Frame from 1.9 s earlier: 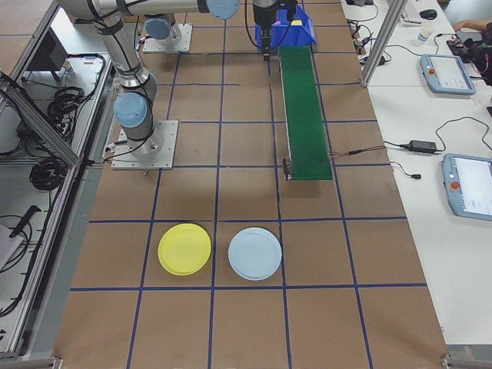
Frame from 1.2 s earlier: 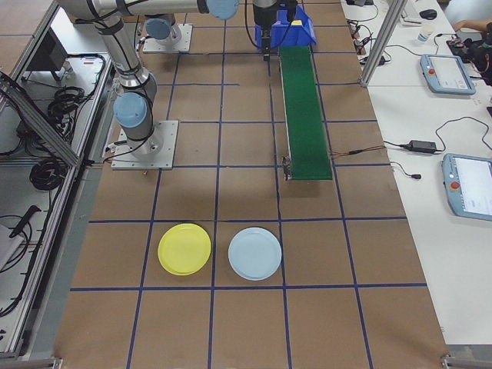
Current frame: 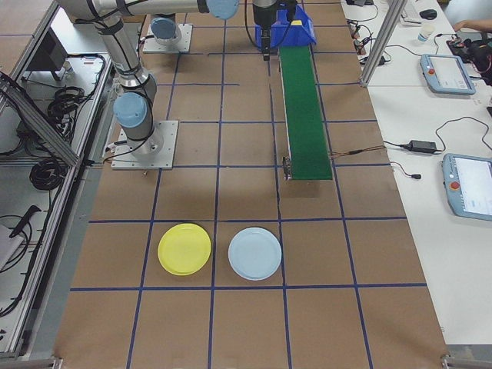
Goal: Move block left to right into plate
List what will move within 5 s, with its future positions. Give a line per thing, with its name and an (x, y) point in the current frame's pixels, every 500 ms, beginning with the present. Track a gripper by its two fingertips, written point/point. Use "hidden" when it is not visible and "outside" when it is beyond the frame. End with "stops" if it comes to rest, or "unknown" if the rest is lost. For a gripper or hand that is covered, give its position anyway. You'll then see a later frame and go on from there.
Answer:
purple block: hidden hidden hidden hidden hidden hidden (297, 41) (297, 49) (298, 56) (299, 60) (299, 65)
robot's left gripper: (279, 3)/(279, 12) (280, 13)/(279, 22) (275, 26)/(275, 32) (280, 25)/(279, 28) (292, 1)/(291, 4) (297, 9)/(296, 12) (298, 41)/(297, 45) (298, 38)/(296, 48) (301, 21)/(300, 32) (302, 5)/(303, 16) (301, 12)/(302, 22)
robot's right gripper: (268, 44)/(267, 60) (268, 44)/(267, 60) (268, 44)/(267, 60) (268, 44)/(267, 61) (268, 44)/(267, 60) (268, 44)/(267, 61) (268, 44)/(267, 61) (268, 44)/(267, 61) (269, 45)/(268, 61) (272, 57)/(271, 73) (266, 77)/(265, 93)

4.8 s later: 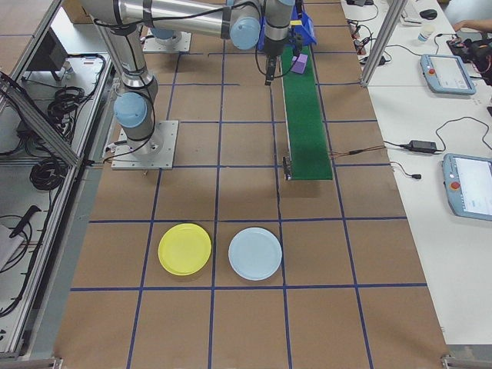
purple block: (299, 63) (300, 68) (300, 72) (301, 77) (302, 82) hidden hidden hidden hidden hidden hidden
yellow block: (296, 25) (296, 25) (296, 25) (299, 17) (303, 8) (301, 22) (298, 39) (297, 48) (297, 57) (297, 61) (298, 65)
robot's left gripper: (301, 8)/(302, 19) (303, 16)/(304, 27) (304, 26)/(304, 31) (305, 22)/(306, 27) (311, 1)/(312, 6) (313, 10)/(312, 14) (307, 36)/(306, 40) (305, 39)/(303, 48) (307, 31)/(305, 41) (296, 6)/(296, 17) outside
robot's right gripper: (269, 69)/(268, 85) (263, 84)/(262, 99) (263, 87)/(262, 102) (271, 92)/(270, 107) (298, 101)/(298, 118) (313, 107)/(311, 127) (314, 120)/(313, 142) (305, 123)/(305, 145) stops

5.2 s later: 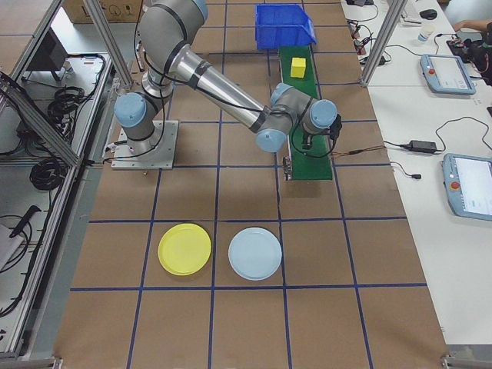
purple block: hidden hidden (307, 131) (307, 132) (307, 133) (308, 133) (308, 134) (307, 141) (295, 191) (280, 214) (264, 237)
yellow block: (298, 68) (299, 72) (300, 77) (300, 82) (301, 86) (302, 92) (303, 97) (304, 103) (304, 108) (305, 114) (306, 120)
robot's right gripper: (307, 121)/(305, 142) (311, 121)/(308, 143) (315, 121)/(311, 142) (317, 119)/(313, 140) (316, 120)/(312, 141) (305, 125)/(304, 137) (305, 132)/(305, 138) (312, 144)/(312, 151) (289, 200)/(290, 209) (260, 234)/(262, 254) (255, 239)/(258, 265)

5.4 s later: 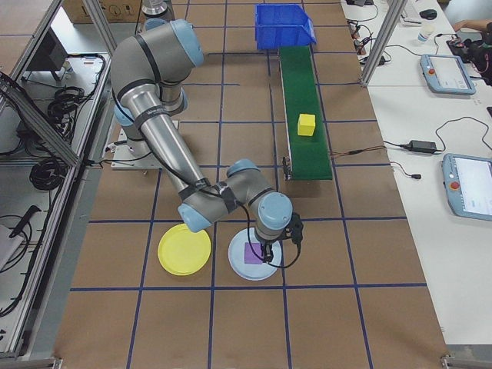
yellow block: (306, 125) hidden hidden (309, 143) (308, 145) (308, 148) (295, 161) (268, 185) (228, 212) (189, 235) (188, 235)
robot's right gripper: (262, 230)/(265, 256) (296, 183)/(296, 208) (316, 144)/(315, 167) (318, 129)/(316, 150) (312, 134)/(311, 154) (307, 146)/(306, 155) (307, 149)/(307, 157) (280, 173)/(281, 183) (223, 213)/(223, 224) (192, 230)/(191, 245) (189, 227)/(187, 253)

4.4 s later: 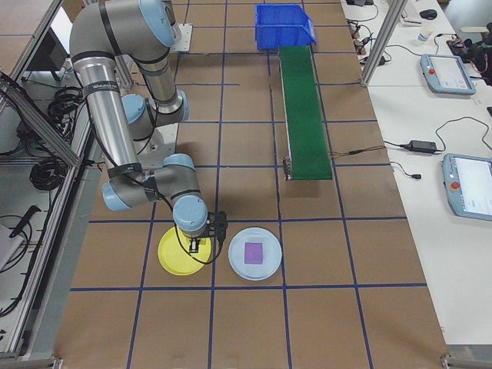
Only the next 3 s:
robot's right gripper: (196, 229)/(195, 243) (189, 226)/(187, 252) (189, 227)/(186, 253) (211, 208)/(210, 234) (254, 151)/(253, 174) (264, 88)/(265, 106) (264, 54)/(264, 71)

